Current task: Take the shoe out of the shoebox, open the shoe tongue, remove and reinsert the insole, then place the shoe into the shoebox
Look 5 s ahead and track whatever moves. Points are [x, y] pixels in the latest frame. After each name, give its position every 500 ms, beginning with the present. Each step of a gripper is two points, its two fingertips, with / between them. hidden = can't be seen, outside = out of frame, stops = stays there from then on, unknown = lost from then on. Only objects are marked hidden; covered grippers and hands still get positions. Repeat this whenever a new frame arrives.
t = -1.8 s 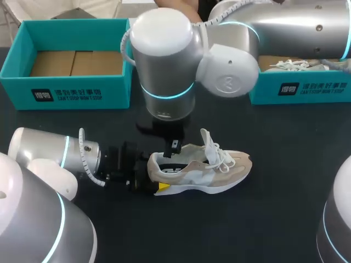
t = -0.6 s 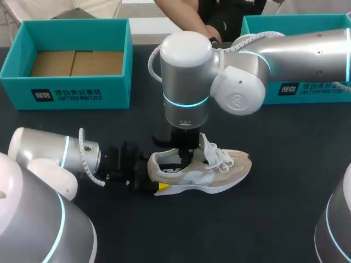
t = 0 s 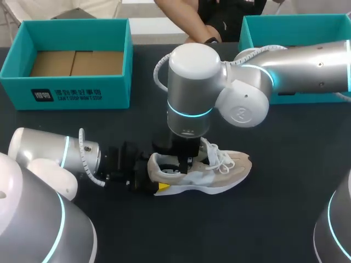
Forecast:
black and blue insole: [200, 172] [200, 172] [202, 168] [200, 165] [192, 161] [186, 159] [185, 159] [185, 159] [185, 159] [179, 155] [168, 141]
robot's right gripper: [183, 177]/[184, 173] [185, 174]/[185, 174] [193, 166]/[193, 166] [195, 158]/[195, 158] [182, 151]/[182, 150] [170, 153]/[171, 149] [169, 157]/[172, 140] [169, 156]/[170, 141] [168, 156]/[168, 149] [164, 159]/[163, 158] [148, 134]/[147, 134]

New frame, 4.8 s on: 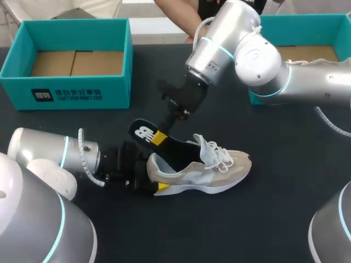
black and blue insole: [175, 151] [157, 125] [143, 105] [141, 96] [145, 85] [158, 81] [170, 80] [176, 81] [186, 84] [193, 88] [194, 91]
robot's right gripper: [155, 148]/[155, 147] [134, 108]/[134, 107] [127, 91]/[127, 91] [124, 79]/[124, 79] [130, 63]/[130, 63] [148, 57]/[148, 57] [156, 56]/[156, 56] [162, 49]/[161, 49] [174, 48]/[174, 49] [179, 58]/[179, 59] [179, 60]/[179, 60]

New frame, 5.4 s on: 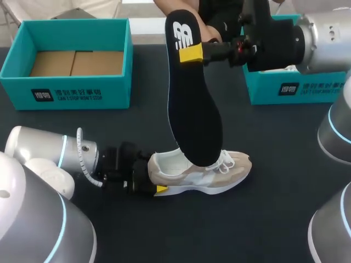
robot's left gripper: [165, 165]/[167, 190] [157, 161]/[159, 186] [157, 162]/[158, 188] [154, 157]/[156, 181] [156, 154]/[158, 180] [156, 155]/[158, 180] [158, 152]/[159, 177] [169, 139]/[170, 163] [183, 141]/[184, 161] [190, 151]/[192, 163] [193, 155]/[194, 165]

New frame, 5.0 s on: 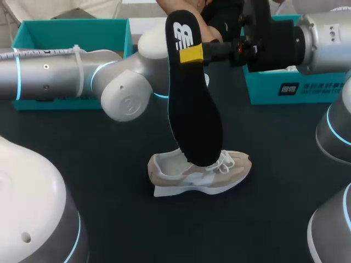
beige and white sneaker: [199, 170] [193, 164] [186, 156] [178, 149] [174, 143] [173, 141] [174, 146] [176, 154] [177, 161] stops
robot's left gripper: [193, 155]/[194, 165] [193, 162]/[193, 162] [185, 148]/[184, 148] [180, 142]/[179, 142] [179, 143]/[178, 142] [180, 138]/[179, 137] [182, 140]/[181, 139] [183, 151]/[182, 151] [184, 158]/[183, 158] [194, 156]/[179, 153] [194, 121]/[167, 121]

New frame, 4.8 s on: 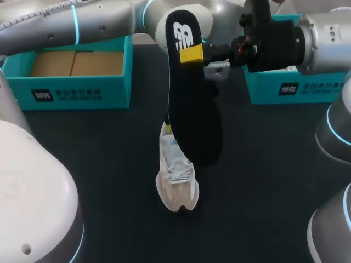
black and blue insole: [194, 91] [194, 91] [203, 85] [219, 74] [235, 64] [234, 64] [228, 65] [212, 68] [211, 70] [189, 73] [178, 76]
robot's left gripper: [195, 135]/[169, 133] [194, 104]/[164, 106] [186, 81]/[155, 86] [170, 66]/[138, 76] [159, 64]/[128, 75] [154, 59]/[128, 74] [160, 48]/[140, 69] [158, 46]/[149, 71] [154, 50]/[153, 75] [163, 63]/[164, 88] [173, 68]/[175, 85]
robot's right gripper: [180, 60]/[179, 61] [180, 60]/[179, 61] [184, 52]/[184, 53] [213, 40]/[213, 41] [225, 34]/[225, 35] [223, 33]/[223, 34] [218, 37]/[218, 38] [207, 38]/[207, 39] [207, 42]/[207, 43] [189, 48]/[189, 50] [173, 53]/[174, 54]

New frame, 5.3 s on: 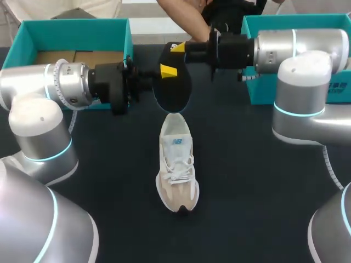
black and blue insole: [173, 77] [165, 77] [155, 77] [151, 78] [150, 80] [148, 81] [145, 77] [142, 74] [142, 77] [144, 89] [147, 95]
robot's left gripper: [176, 75]/[177, 82] [170, 77]/[171, 79] [157, 79]/[157, 81] [154, 80]/[154, 81] [155, 83]/[155, 85] [151, 82]/[151, 85] [150, 80]/[150, 82] [145, 71]/[145, 73] [146, 69]/[145, 69] [148, 78]/[147, 77] [150, 83]/[150, 81]
robot's right gripper: [171, 54]/[171, 55] [173, 49]/[174, 61] [197, 50]/[198, 78] [208, 50]/[208, 79] stops

